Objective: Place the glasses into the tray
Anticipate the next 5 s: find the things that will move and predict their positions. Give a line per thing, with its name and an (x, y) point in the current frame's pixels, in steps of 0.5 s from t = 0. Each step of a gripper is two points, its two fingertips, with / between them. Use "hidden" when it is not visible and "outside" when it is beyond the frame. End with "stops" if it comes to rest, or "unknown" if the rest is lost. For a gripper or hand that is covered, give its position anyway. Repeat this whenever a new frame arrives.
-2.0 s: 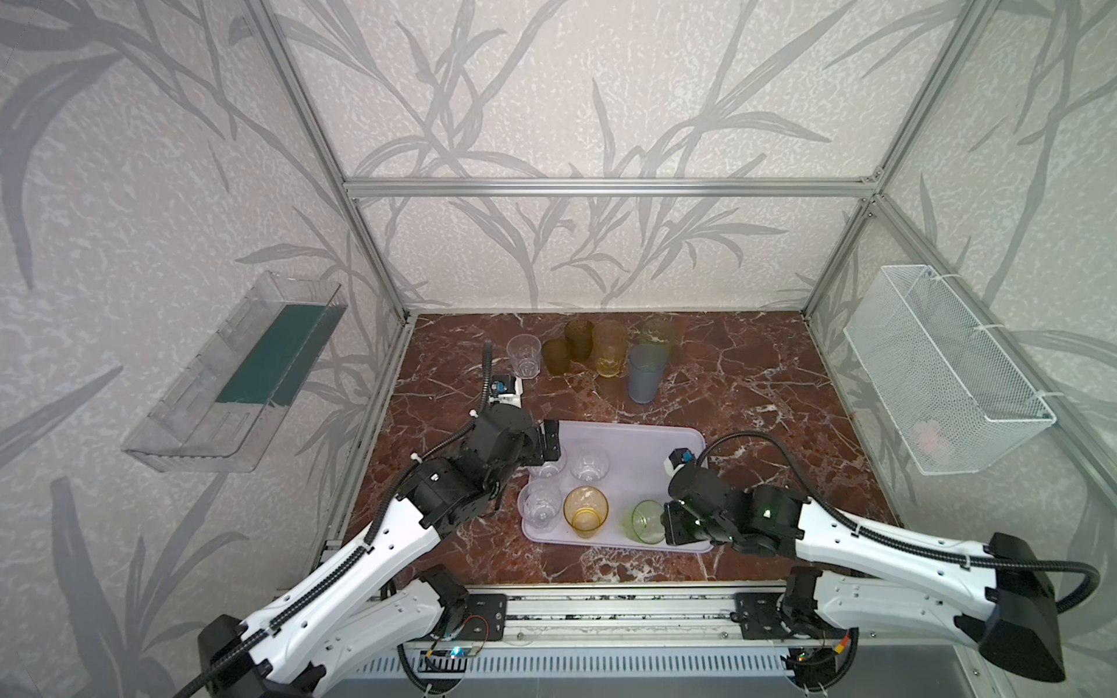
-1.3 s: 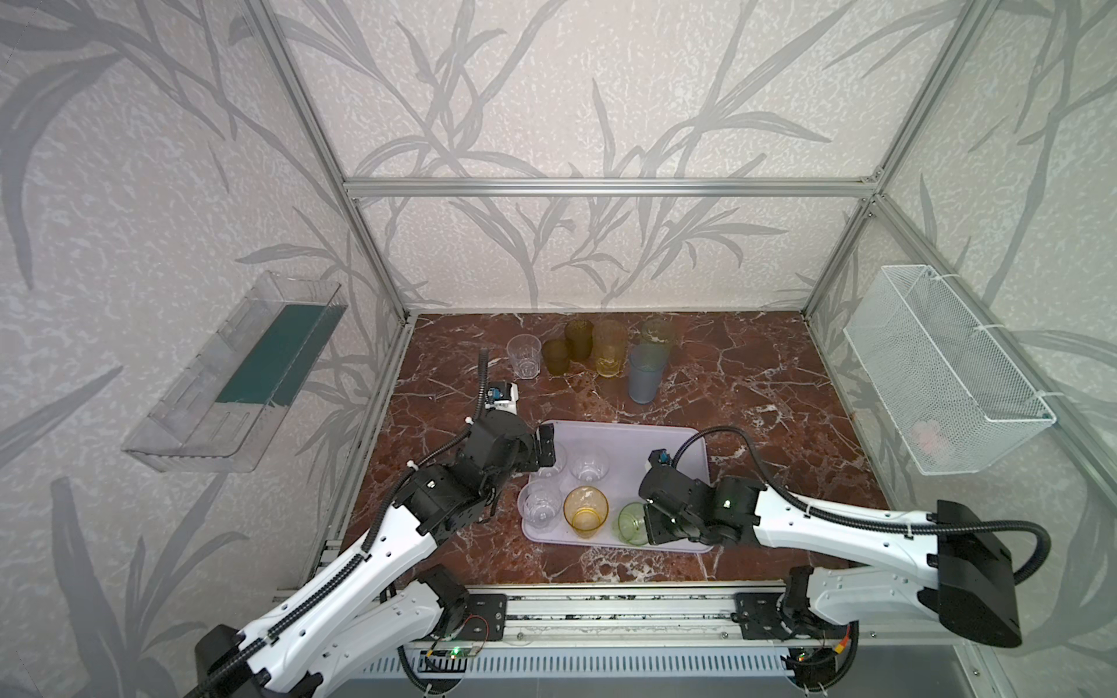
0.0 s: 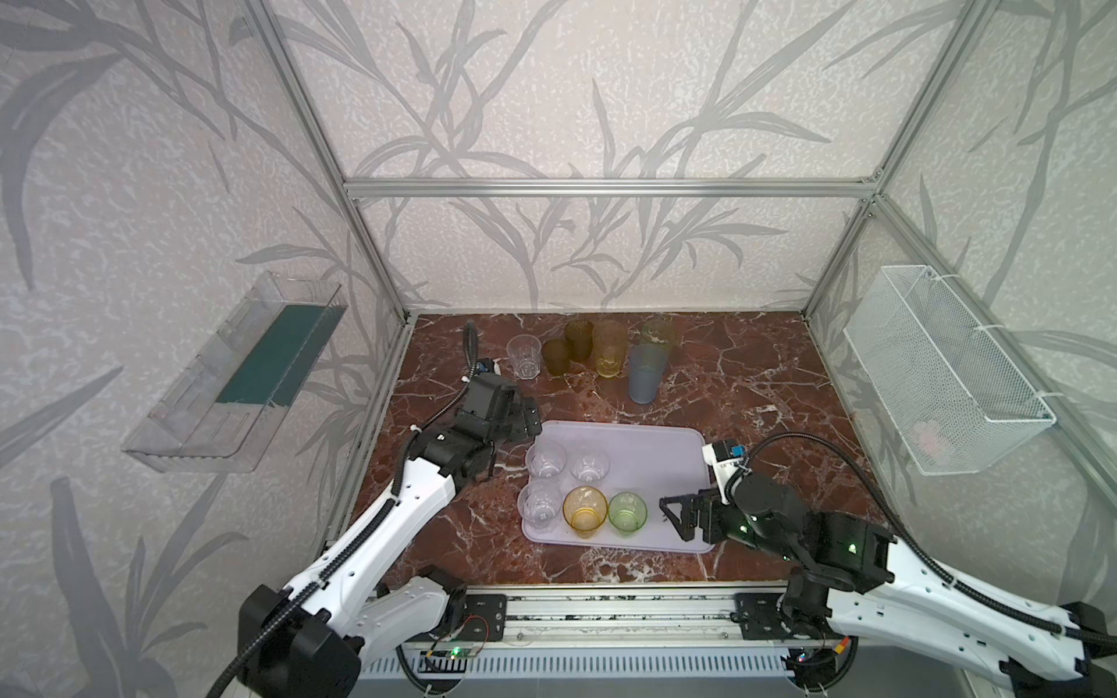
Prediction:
clear glass: (524, 356) (524, 356) (524, 356) (524, 356) (524, 356) (525, 357) (525, 359) (521, 362) (517, 378) (520, 403) (541, 423)
robot's left gripper: (487, 417)/(534, 408) (484, 381)/(526, 368) (498, 358)/(524, 349) (496, 354)/(516, 348) (504, 348)/(517, 344) (507, 350)/(517, 347) (511, 353)/(512, 352) (507, 357)/(508, 356) (501, 367)/(502, 367) (498, 404)/(499, 403) (517, 410)/(519, 409)
robot's right gripper: (660, 503)/(698, 494) (661, 517)/(696, 508) (675, 517)/(708, 506) (678, 519)/(715, 510) (673, 521)/(710, 516) (676, 517)/(712, 514) (675, 518)/(711, 517) (678, 512)/(713, 513) (684, 511)/(720, 513) (681, 509)/(717, 510) (673, 510)/(704, 514)

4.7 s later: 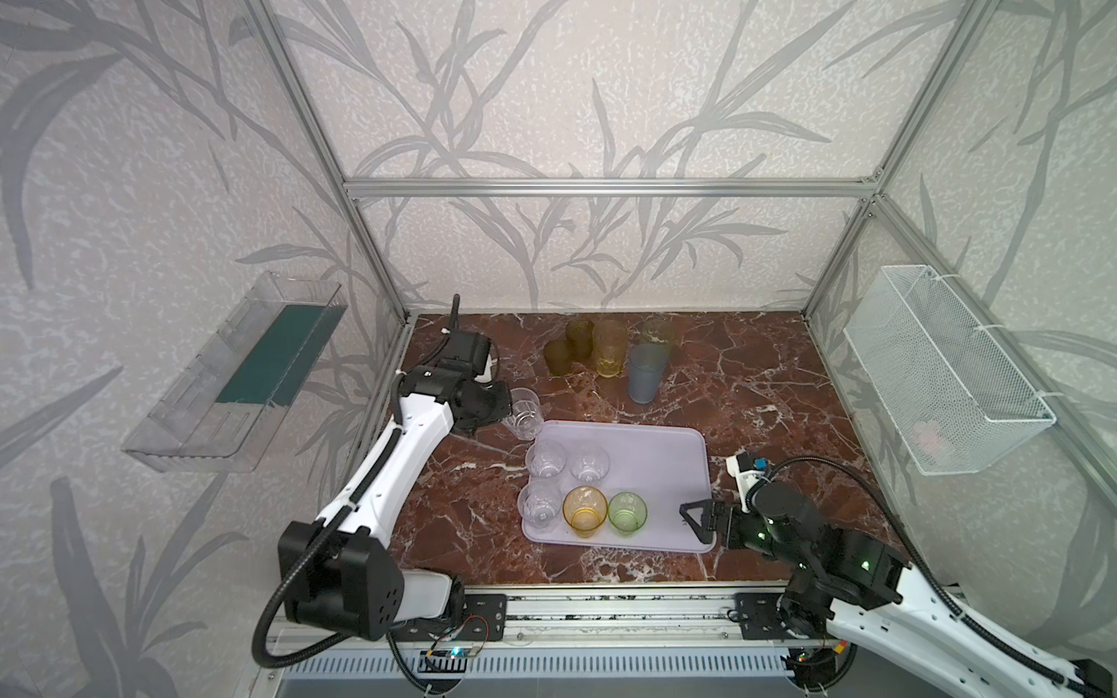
clear glass: (522, 414) (553, 429) (585, 444) (615, 457) (634, 464) (637, 466) (637, 468) stops
robot's left gripper: (502, 411)/(504, 411) (527, 413)/(528, 413) (556, 426)/(558, 426) (593, 445)/(594, 445) (615, 451)/(616, 452) (619, 454)/(620, 454) (616, 454)/(617, 454) (613, 459)/(614, 460) stops
robot's right gripper: (681, 509)/(717, 510) (671, 507)/(701, 512) (668, 506)/(696, 512) (665, 503)/(692, 508) (667, 500)/(692, 505) (670, 501)/(694, 505) (671, 502)/(696, 507) stops

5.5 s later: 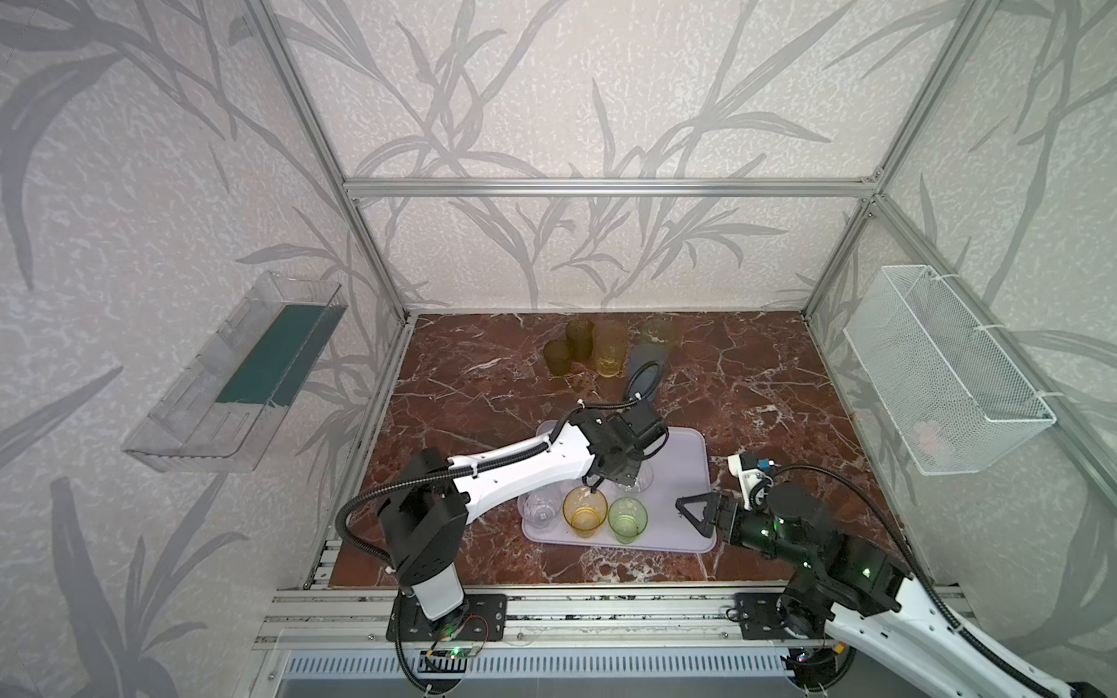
robot's left gripper: (612, 463)/(619, 466) (609, 451)/(633, 460) (580, 414)/(626, 429) (533, 370)/(581, 372) (508, 352)/(553, 343) (483, 345)/(520, 327) (504, 355)/(532, 338) (519, 360)/(542, 348) (533, 359)/(550, 352) (536, 356)/(546, 353) (539, 359)/(541, 358)
robot's right gripper: (677, 504)/(703, 512) (677, 506)/(704, 514) (677, 502)/(710, 506) (684, 484)/(722, 482) (693, 477)/(732, 479) (691, 449)/(729, 460) (702, 443)/(738, 459) (692, 438)/(727, 454) stops

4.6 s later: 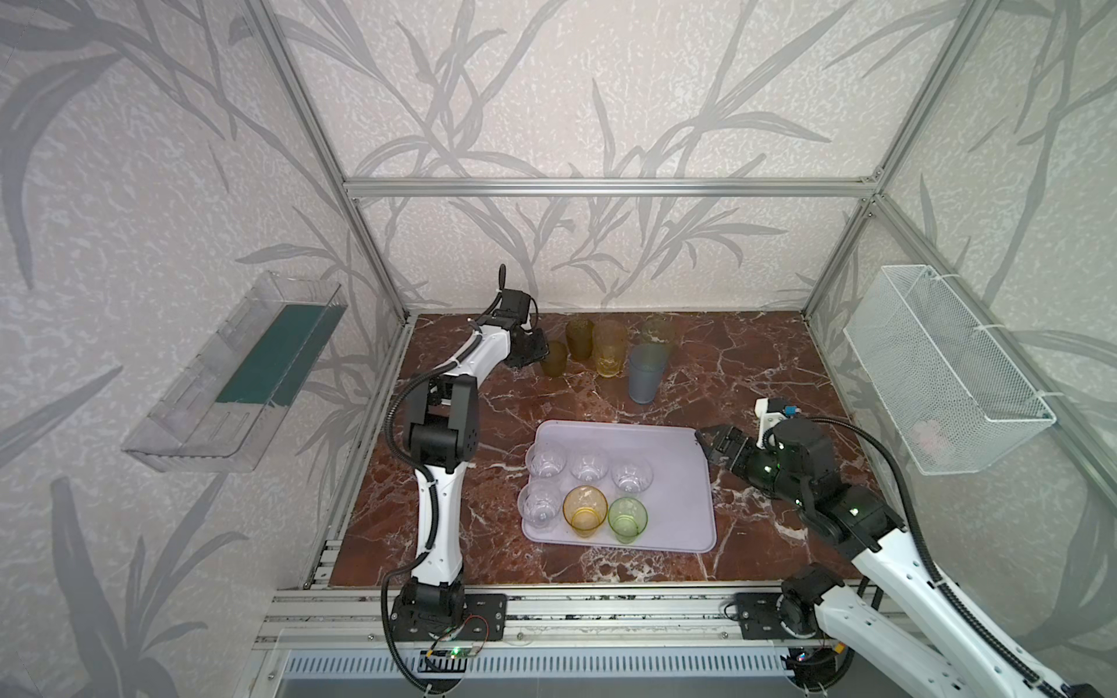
short brown glass: (552, 358) (552, 358) (553, 352) (557, 363) (575, 376) (595, 397) (621, 425) (636, 447) (653, 467) (663, 484) (669, 498)
robot's left gripper: (537, 356)/(545, 353) (540, 359)/(541, 358) (543, 354)/(544, 353) (543, 364)/(545, 363) (561, 376)/(562, 376) (584, 394)/(585, 394) (604, 420)/(605, 420) (620, 441)/(621, 442) (638, 456)/(639, 457) (648, 471)/(650, 472) (655, 486)/(657, 487)
robot's right gripper: (697, 432)/(729, 452) (696, 432)/(727, 453) (694, 434)/(722, 456) (691, 438)/(719, 461) (686, 441)/(712, 464) (683, 445)/(708, 466) (690, 445)/(713, 463) (699, 451)/(720, 467) (700, 459)/(722, 478) (704, 463)/(725, 482) (705, 466)/(726, 486)

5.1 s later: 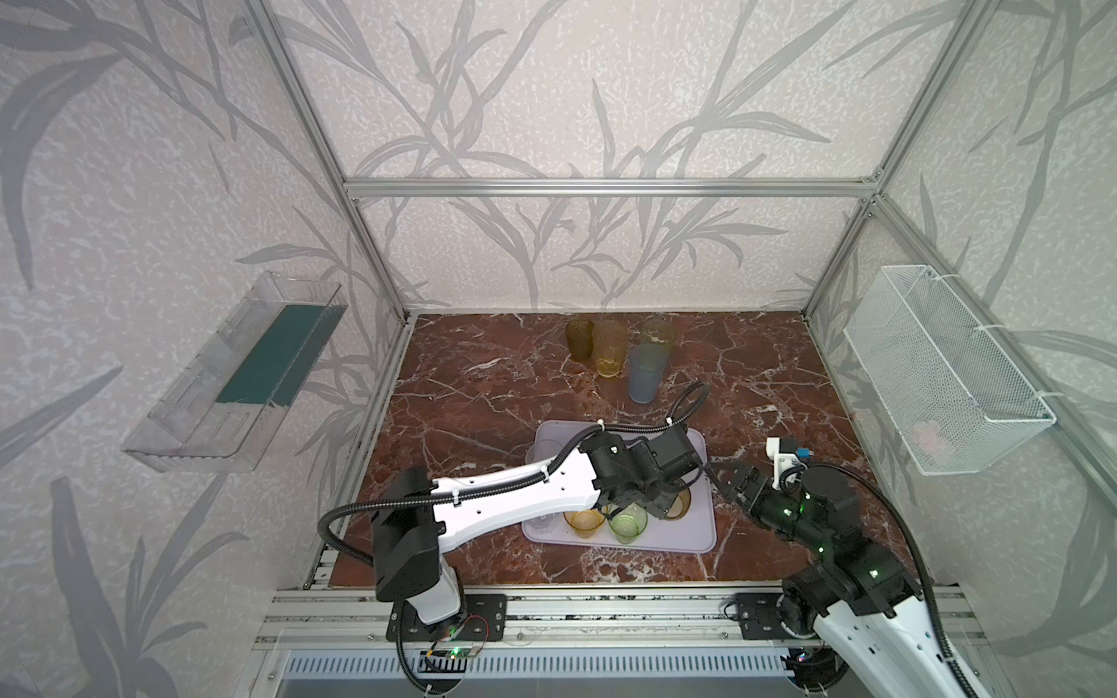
short brown glass: (670, 501) (672, 510) (671, 515) stops
robot's left gripper: (656, 487)/(657, 488) (657, 497)/(658, 498) (657, 503)/(658, 504) (656, 507)/(658, 508) (656, 511)/(657, 512) (652, 510)/(662, 517) (646, 502)/(668, 519) (648, 489)/(679, 514) (640, 467)/(684, 500) (622, 436)/(667, 462) (570, 387)/(617, 396)

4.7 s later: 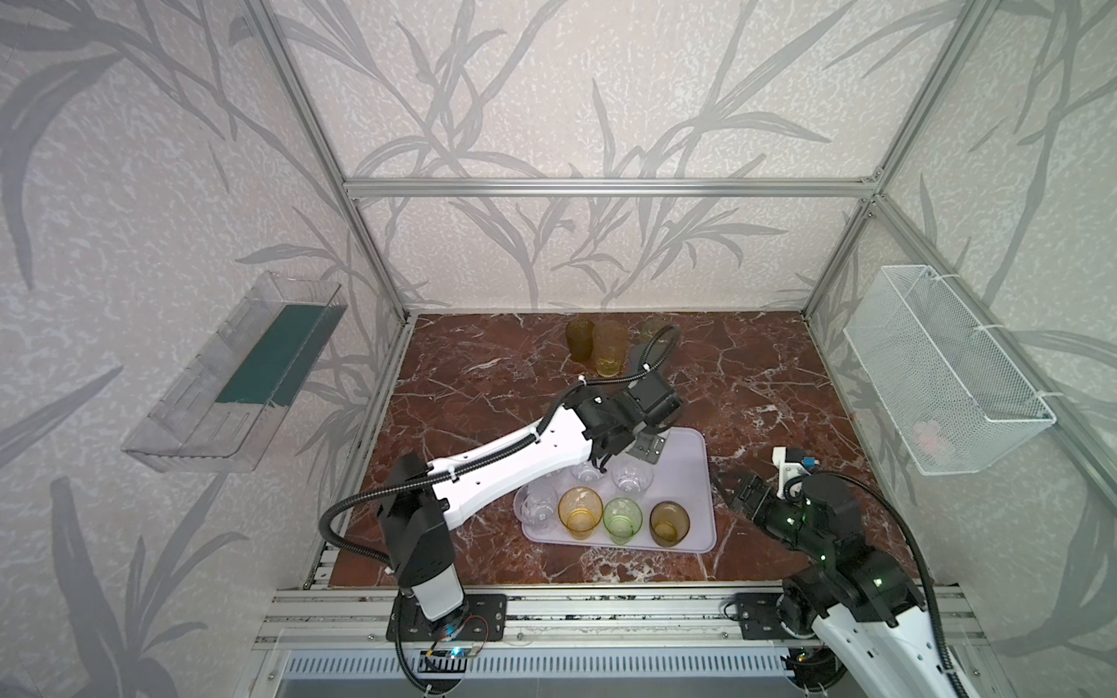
tall brown glass: (579, 339) (579, 339) (579, 339) (579, 339) (579, 339) (579, 339) (579, 339) (574, 340) (570, 340) (565, 337) (556, 339)
robot's left gripper: (605, 417)/(651, 437) (546, 369)/(592, 370) (526, 333)/(563, 326) (527, 325)/(561, 316) (533, 329)/(559, 320) (547, 336)/(569, 326) (552, 336)/(571, 328) (554, 337)/(566, 333) (556, 339)/(557, 338) (553, 337)/(553, 337) (542, 337)/(543, 336)
robot's right gripper: (712, 477)/(738, 496) (707, 472)/(735, 489) (706, 460)/(737, 468) (694, 447)/(726, 455) (687, 439)/(717, 449) (684, 436)/(713, 448) (686, 438)/(715, 451) (688, 438)/(717, 452) (690, 438)/(719, 454) (695, 434)/(719, 452) (699, 441)/(720, 459)

